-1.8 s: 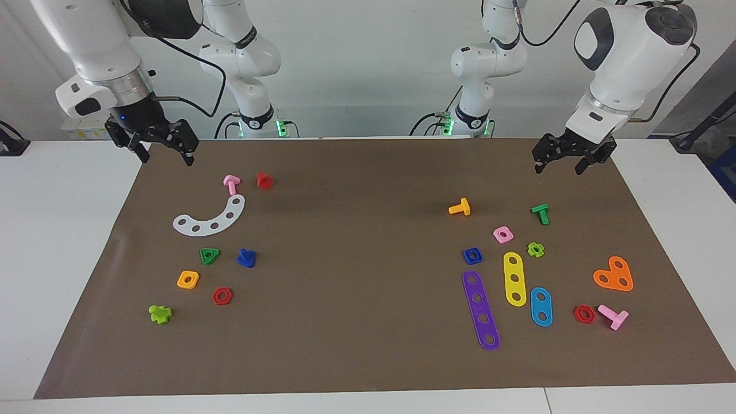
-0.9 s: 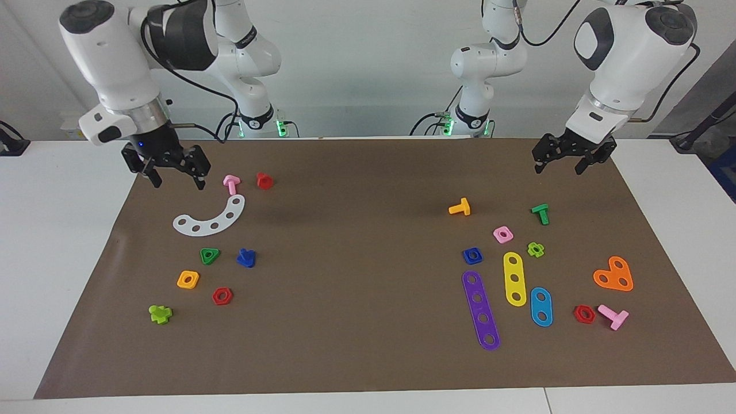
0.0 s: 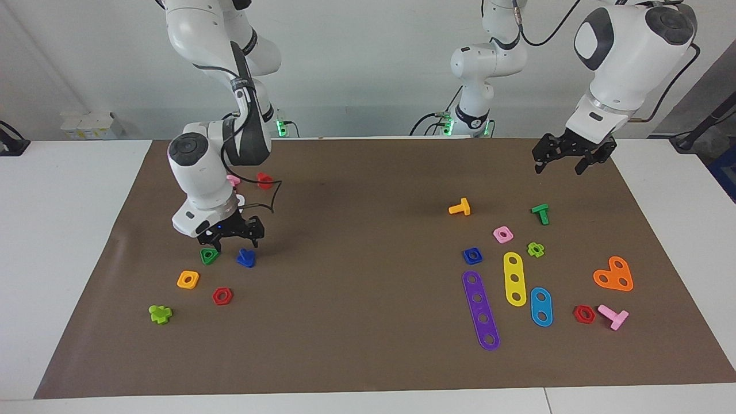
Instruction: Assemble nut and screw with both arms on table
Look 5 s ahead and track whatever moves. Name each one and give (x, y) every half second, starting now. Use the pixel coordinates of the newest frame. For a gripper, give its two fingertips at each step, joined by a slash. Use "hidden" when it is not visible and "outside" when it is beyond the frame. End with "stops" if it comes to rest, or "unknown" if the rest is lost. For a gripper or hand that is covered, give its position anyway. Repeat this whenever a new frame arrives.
blue screw: (246, 258) (246, 258) (246, 258) (246, 258) (244, 259) (247, 255) (313, 243) (356, 246) (382, 250) stops
robot's left gripper: (541, 170)/(578, 170) (541, 170)/(578, 170) (541, 170)/(578, 170) (541, 170)/(578, 170) (541, 170)/(578, 170) (541, 170)/(578, 170) (541, 170)/(578, 170) (541, 170)/(578, 170) (541, 170)/(578, 170) (538, 173)/(575, 172) (528, 186)/(564, 185)
robot's right gripper: (223, 250)/(253, 246) (228, 255)/(251, 253) (232, 257)/(250, 255) (235, 258)/(250, 257) (239, 259)/(246, 258) (236, 255)/(243, 254) (311, 241)/(318, 241) (369, 246)/(376, 246) (380, 250)/(386, 250) (377, 253)/(390, 253) (350, 239)/(384, 242)

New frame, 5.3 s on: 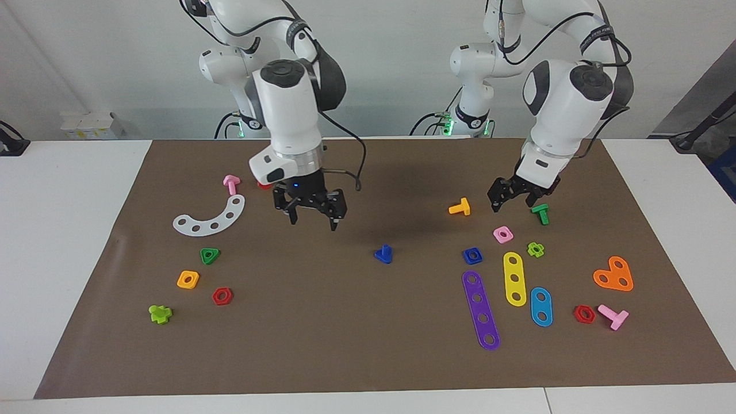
blue square nut: (471, 255) (472, 255) (472, 255) (473, 255) (473, 255) (474, 257) (476, 258) (450, 257) (416, 254) (402, 252) (389, 251)
robot's left gripper: (498, 208)/(530, 203) (474, 235)/(502, 226) (464, 251)/(490, 243) (461, 258)/(483, 252) (462, 257)/(481, 252) (465, 254)/(479, 250) (466, 257)/(480, 253) (432, 255)/(447, 252) (400, 251)/(416, 248) (383, 249)/(399, 247) (380, 248)/(395, 246)
robot's right gripper: (298, 223)/(334, 229) (210, 198)/(247, 205) (149, 174)/(188, 180) (140, 155)/(182, 159) (145, 161)/(186, 164) (147, 162)/(188, 165) (149, 164)/(189, 167) (149, 164)/(189, 167) (149, 163)/(188, 166) (151, 164)/(191, 166) (147, 158)/(187, 161)

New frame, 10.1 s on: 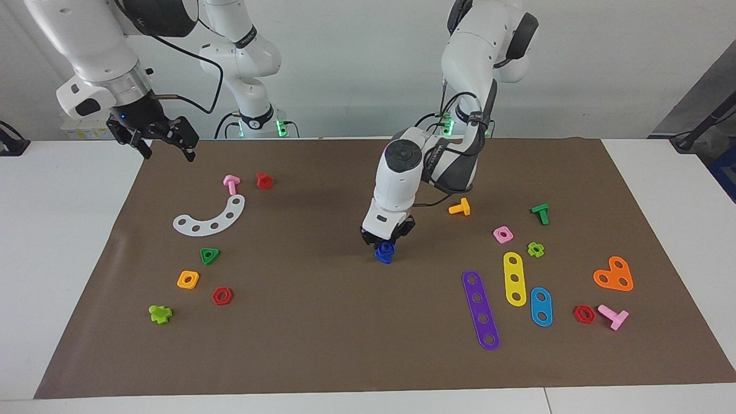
robot's left gripper: (376, 247)/(391, 243) (377, 249)/(392, 245) (381, 249)/(395, 244) (381, 248)/(396, 243) (380, 244)/(395, 240) (377, 244)/(392, 240) (376, 246)/(391, 242) (376, 248)/(390, 243) (368, 247)/(397, 238) (425, 253)/(455, 240) (542, 211)/(577, 206)

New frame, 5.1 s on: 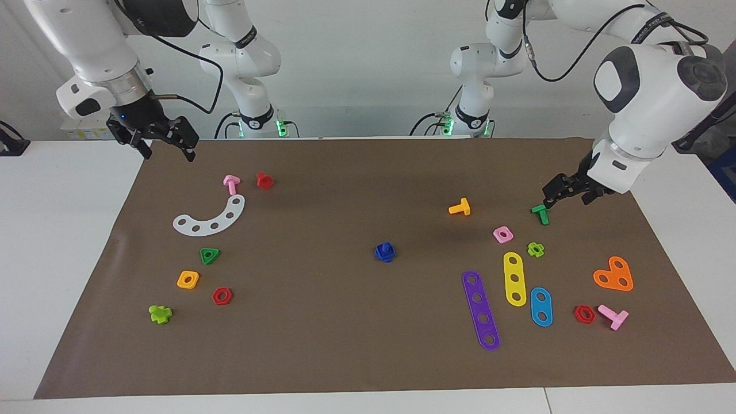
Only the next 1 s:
robot's left gripper: (549, 204)/(584, 200) (548, 165)/(584, 162) (544, 156)/(581, 154)

